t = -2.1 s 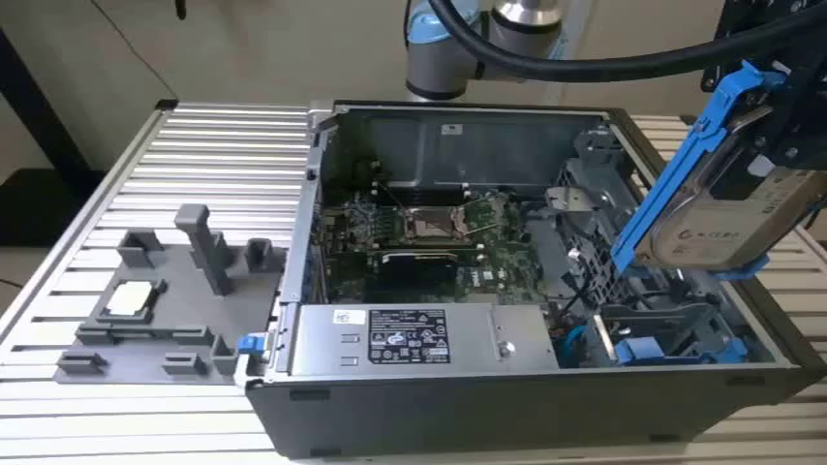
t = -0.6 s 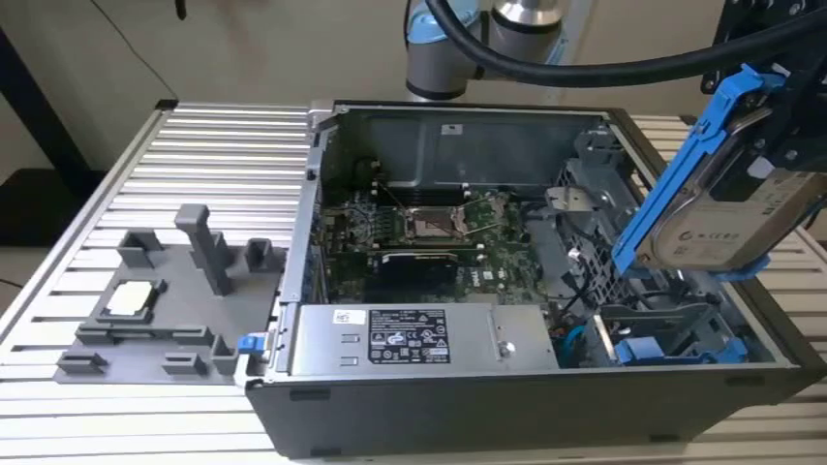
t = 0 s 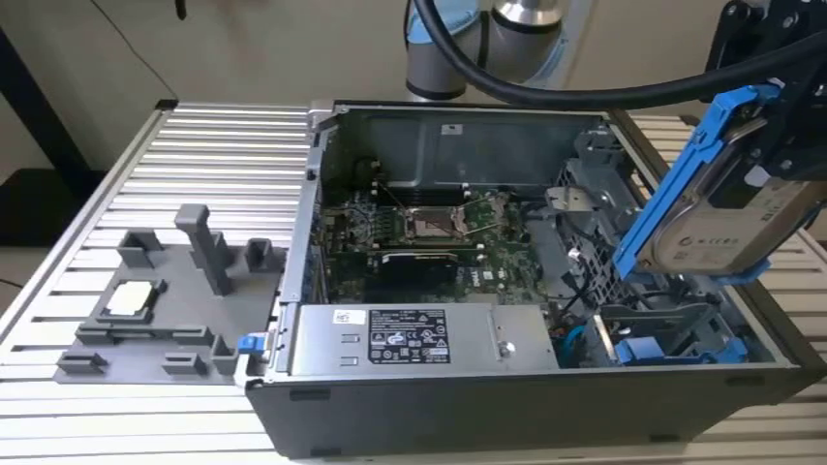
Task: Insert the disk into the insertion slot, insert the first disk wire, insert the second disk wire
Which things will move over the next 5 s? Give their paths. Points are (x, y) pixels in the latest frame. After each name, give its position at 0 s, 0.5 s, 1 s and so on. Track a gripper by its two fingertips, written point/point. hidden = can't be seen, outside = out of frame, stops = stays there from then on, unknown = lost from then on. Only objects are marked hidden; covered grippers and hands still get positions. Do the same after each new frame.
hard disk in blue caddy: (742, 192) (738, 200) (737, 207) (738, 213) (737, 218) (735, 222) (734, 226) (733, 231) (731, 235) (728, 238) (725, 242)
gripper: (705, 179)/(724, 201) (701, 185)/(720, 208) (699, 193)/(717, 215) (702, 199)/(720, 222) (704, 207)/(722, 230) (705, 214)/(723, 238) (701, 219)/(719, 243) (700, 221)/(717, 245) (699, 222)/(717, 246) (697, 225)/(714, 249) (693, 230)/(710, 254)

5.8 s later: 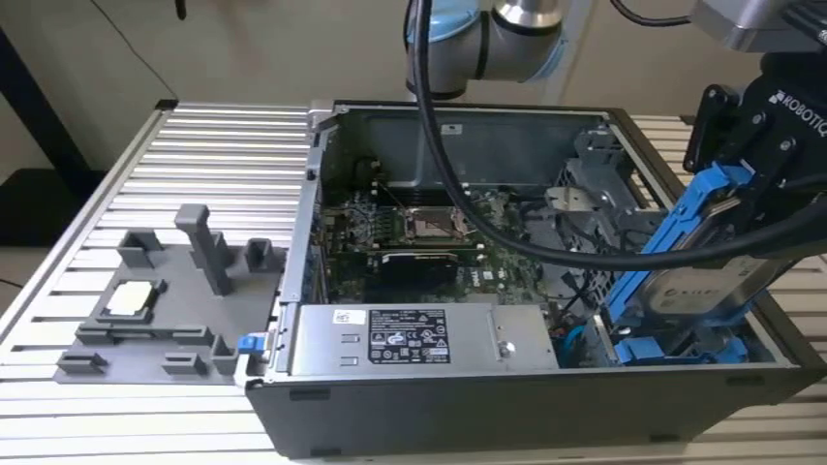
hard disk in blue caddy: (721, 248) (718, 254) (716, 258) (713, 262) (711, 265) (709, 267) (706, 270) (704, 273) (700, 277) (695, 283) (690, 289)
gripper: (689, 237)/(705, 260) (687, 241)/(703, 264) (687, 244)/(702, 268) (686, 247)/(702, 271) (684, 250)/(700, 273) (682, 252)/(698, 276) (680, 254)/(695, 278) (679, 256)/(693, 279) (674, 256)/(688, 279) (669, 261)/(683, 284) (664, 268)/(677, 291)

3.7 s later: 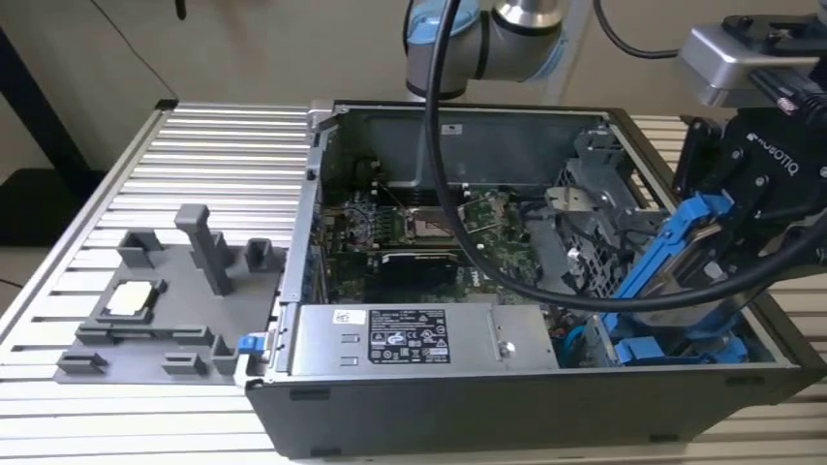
hard disk in blue caddy: (703, 274) (698, 280) (693, 286) (688, 291) (683, 297) (675, 308) (666, 321) (658, 334) (649, 346) (643, 354) (643, 354)
gripper: (677, 256)/(691, 279) (672, 257)/(686, 280) (667, 264)/(681, 286) (662, 271)/(675, 293) (658, 276)/(671, 299) (657, 279)/(669, 301) (656, 279)/(669, 301) (656, 278)/(669, 302) (655, 274)/(671, 305) (661, 266)/(679, 296) (668, 254)/(687, 285)

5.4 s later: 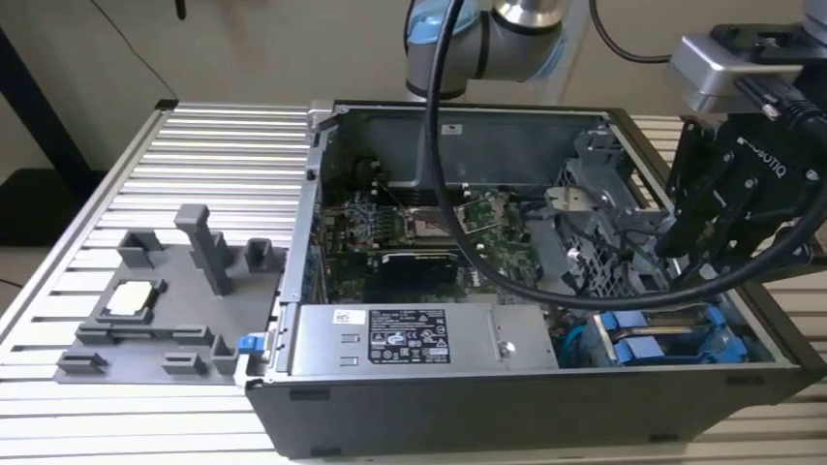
gripper: (669, 252)/(688, 282) (682, 250)/(702, 280) (697, 246)/(717, 276) (701, 240)/(722, 269) (696, 235)/(718, 263) stops

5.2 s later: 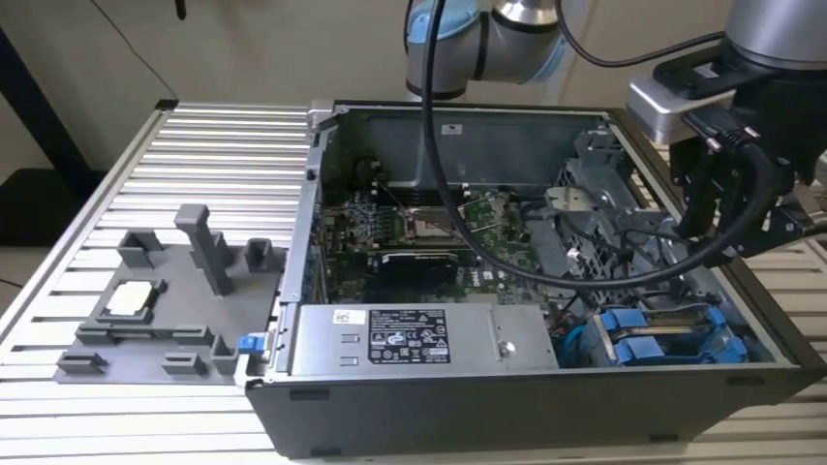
gripper: (691, 233)/(714, 259) (691, 233)/(713, 257) (693, 236)/(710, 254) (697, 240)/(706, 250) (698, 241)/(705, 249) (698, 241)/(705, 249) (697, 243)/(704, 251) (698, 249)/(705, 257) (701, 258)/(708, 266) (706, 266)/(713, 275) (709, 270)/(716, 279)

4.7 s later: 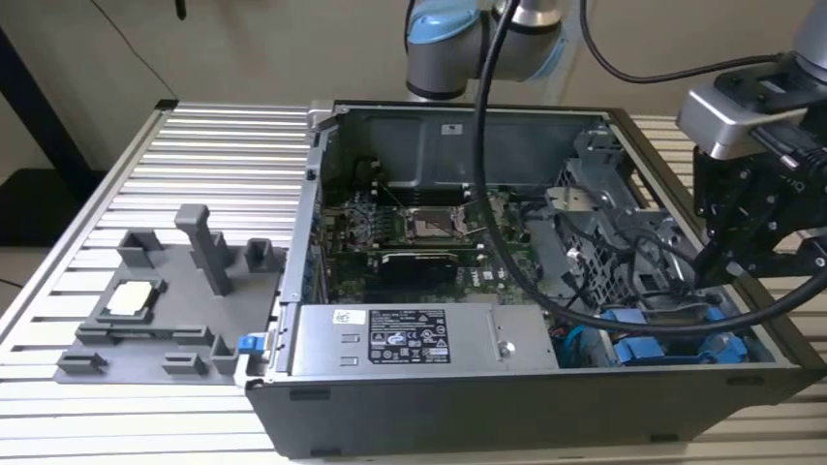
gripper: (707, 268)/(715, 277) (709, 271)/(716, 280) (708, 276)/(715, 284) (707, 279)/(714, 287) (701, 279)/(708, 288) (697, 278)/(704, 287) (694, 277)/(700, 286) (697, 281)/(703, 289) stops

